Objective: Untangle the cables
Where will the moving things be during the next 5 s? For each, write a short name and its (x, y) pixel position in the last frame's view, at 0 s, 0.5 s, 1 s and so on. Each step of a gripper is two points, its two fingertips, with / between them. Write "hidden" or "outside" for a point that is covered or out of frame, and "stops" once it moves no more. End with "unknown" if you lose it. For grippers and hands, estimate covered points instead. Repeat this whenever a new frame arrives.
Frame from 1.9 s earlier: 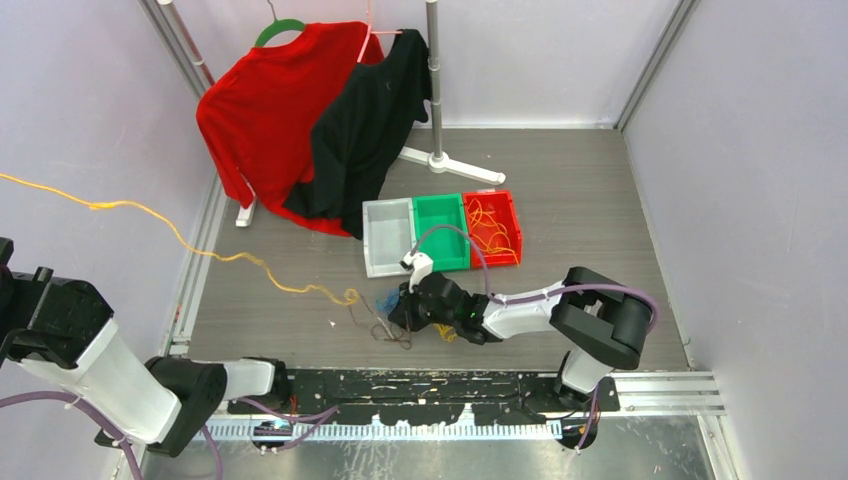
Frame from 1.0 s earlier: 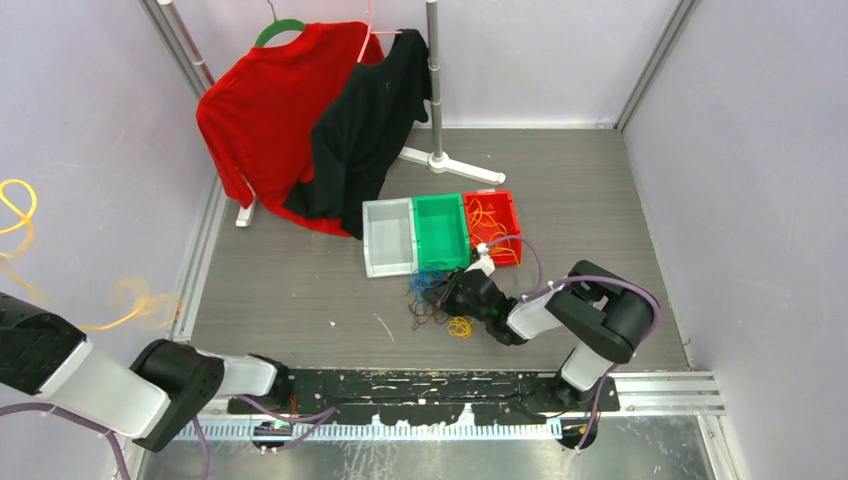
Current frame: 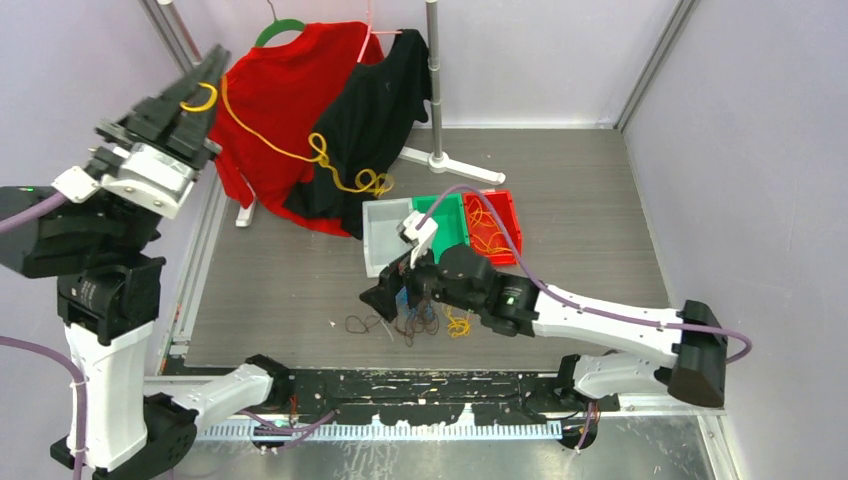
long yellow cable: (311, 151) (307, 222) (301, 213) (313, 216) (385, 234) (479, 227) (479, 215) (508, 197) (543, 180) (519, 189) (500, 211)
left gripper: (219, 46)/(228, 52) (277, 103)/(284, 111) (278, 114)/(284, 122) (284, 140)/(290, 148) (333, 192)/(344, 231) (330, 226)/(343, 283) (318, 236)/(333, 294) stops
right gripper: (360, 296)/(390, 321) (334, 264)/(369, 294) (310, 279)/(346, 298) (315, 255)/(334, 263) (375, 190)/(379, 195) (464, 161)/(467, 168) (502, 161)/(504, 171) (521, 147)/(522, 155) (533, 130)/(536, 137) (527, 145)/(531, 151) (502, 158)/(504, 164)

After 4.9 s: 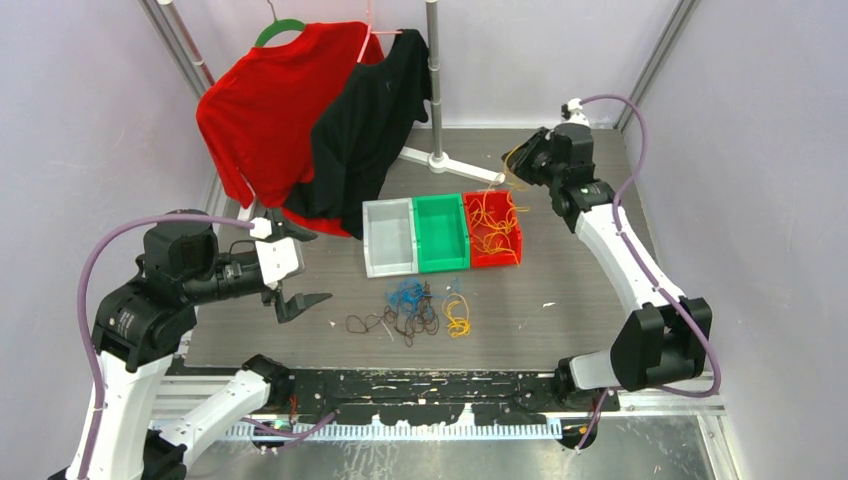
long yellow cable: (501, 210) (493, 221) (492, 229) stops
right gripper: (504, 155)/(506, 162) (491, 178)/(494, 184) (496, 202)/(501, 208) (496, 207)/(504, 212) (485, 196)/(500, 202) (483, 208)/(496, 213) (481, 220)/(492, 225) (475, 220)/(489, 227) (469, 219)/(486, 229) (462, 260)/(477, 267) (456, 305)/(466, 308)

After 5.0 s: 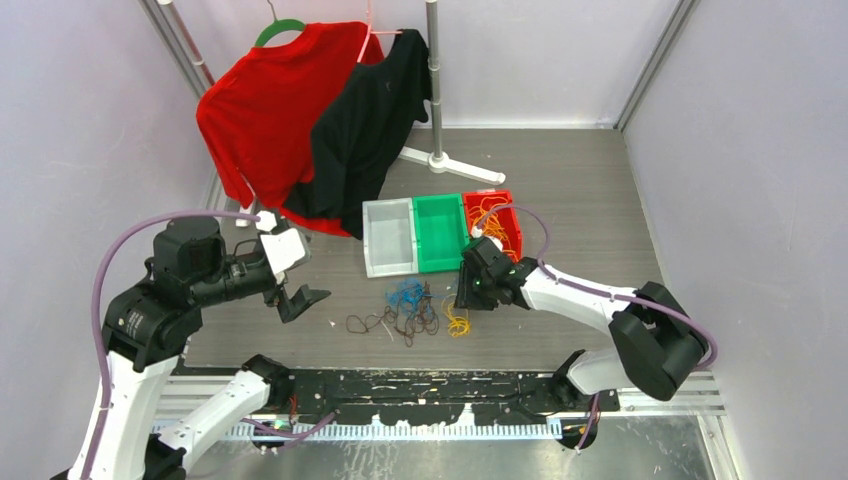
left gripper: (306, 239)/(331, 292) (309, 243)/(331, 297) (311, 245)/(333, 300) (312, 246)/(333, 300) (314, 247)/(334, 303) (316, 250)/(334, 304) (317, 252)/(334, 306) stops

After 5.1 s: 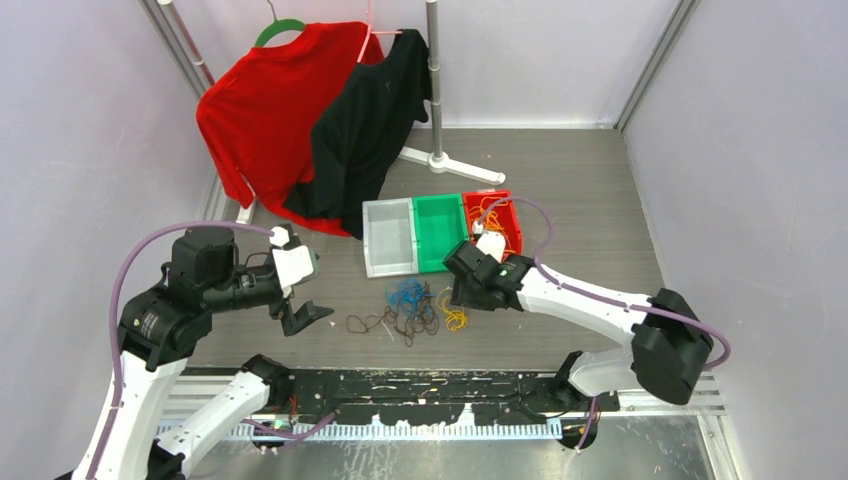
coiled yellow cable: (453, 313) (454, 314) (458, 314) (448, 286) (425, 284) (399, 298) (388, 296) (378, 284) (368, 269) (361, 270) (354, 271)
blue cable: (408, 294) (408, 294) (408, 294) (408, 294) (410, 294) (415, 299) (412, 297) (407, 297) (402, 300) (400, 306) (399, 312)
left gripper: (318, 257)/(334, 310) (318, 257)/(334, 310) (318, 257)/(334, 310) (326, 258)/(341, 311) (350, 252)/(362, 301) (378, 243)/(385, 286) (379, 249)/(380, 263) (368, 244)/(368, 249) (353, 234)/(352, 241) (346, 231)/(345, 238) (340, 228)/(338, 235)
right gripper: (452, 304)/(468, 308) (448, 308)/(461, 310) (458, 304)/(464, 308) (454, 278)/(459, 282) (425, 270)/(430, 274) (390, 277)/(394, 281) (379, 279)/(384, 283) (383, 276)/(398, 287) (392, 273)/(421, 293) (376, 286)/(405, 303) (358, 301)/(386, 314)

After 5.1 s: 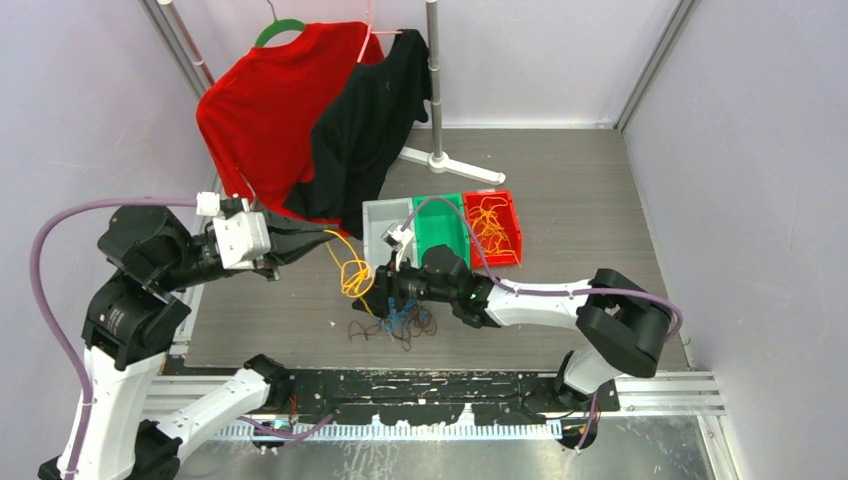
coiled yellow cable: (352, 272) (350, 260) (347, 271) (344, 284) (353, 273) (401, 240) (488, 219) (490, 226) stops
left gripper: (338, 227)/(337, 235) (328, 213)/(326, 221) (328, 227)/(326, 234) (332, 244)/(330, 250) (329, 240)/(334, 263) (322, 230)/(340, 290) (319, 237)/(335, 296) (315, 239)/(331, 297) (311, 239)/(331, 294) stops
right gripper: (352, 305)/(380, 317) (363, 294)/(387, 309) (371, 266)/(380, 292) (375, 251)/(360, 287) (362, 254)/(358, 282) (404, 225)/(408, 229) (491, 203)/(495, 209) (496, 217)/(501, 222) (489, 213)/(498, 218) (481, 213)/(498, 218) (477, 213)/(500, 217)

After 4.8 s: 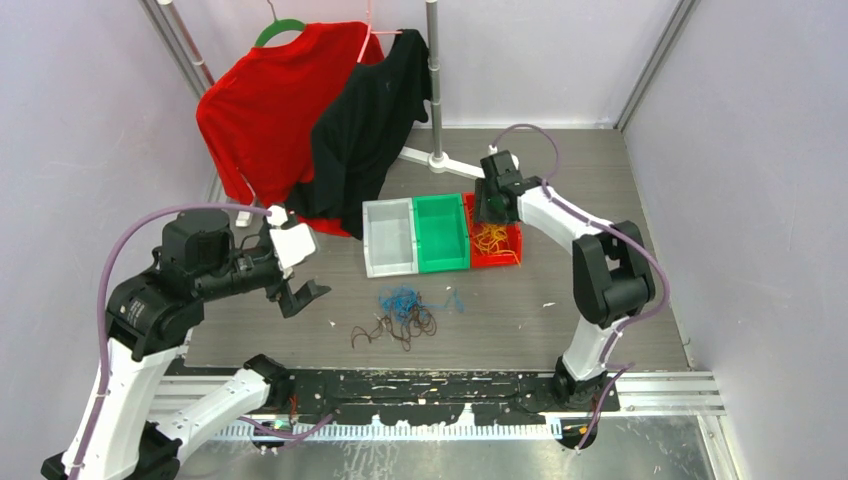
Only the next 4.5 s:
blue cable: (408, 304) (408, 304) (408, 304) (408, 304) (408, 304) (408, 304) (408, 304) (405, 303) (399, 300) (390, 298)
left gripper: (307, 235)/(331, 288) (303, 236)/(329, 290) (302, 238)/(328, 291) (302, 239)/(327, 292) (302, 238)/(328, 292) (305, 233)/(332, 295) (309, 230)/(334, 297) (307, 242)/(333, 305) (323, 256)/(345, 311) (353, 261)/(369, 307)
right gripper: (476, 220)/(498, 224) (481, 196)/(503, 202) (471, 208)/(494, 212) (479, 210)/(494, 213) (478, 221)/(493, 224) (466, 213)/(485, 218) (446, 285)/(463, 284) (440, 293)/(451, 294) (409, 268)/(414, 273) (363, 250)/(367, 254)

